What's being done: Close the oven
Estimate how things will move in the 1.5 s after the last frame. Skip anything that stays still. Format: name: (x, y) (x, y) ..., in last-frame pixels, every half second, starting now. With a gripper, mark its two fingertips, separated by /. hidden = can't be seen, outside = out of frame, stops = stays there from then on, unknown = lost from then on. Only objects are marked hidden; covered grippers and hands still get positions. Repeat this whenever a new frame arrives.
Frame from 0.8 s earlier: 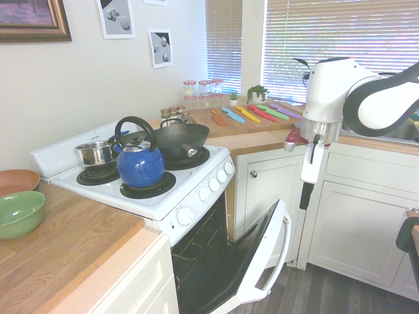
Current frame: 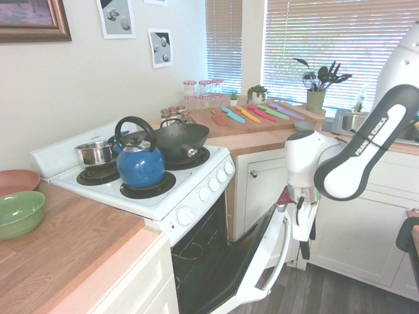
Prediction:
robot gripper: (306, 259)/(313, 239) (294, 269)/(302, 251) (285, 275)/(293, 256) (273, 276)/(281, 257)

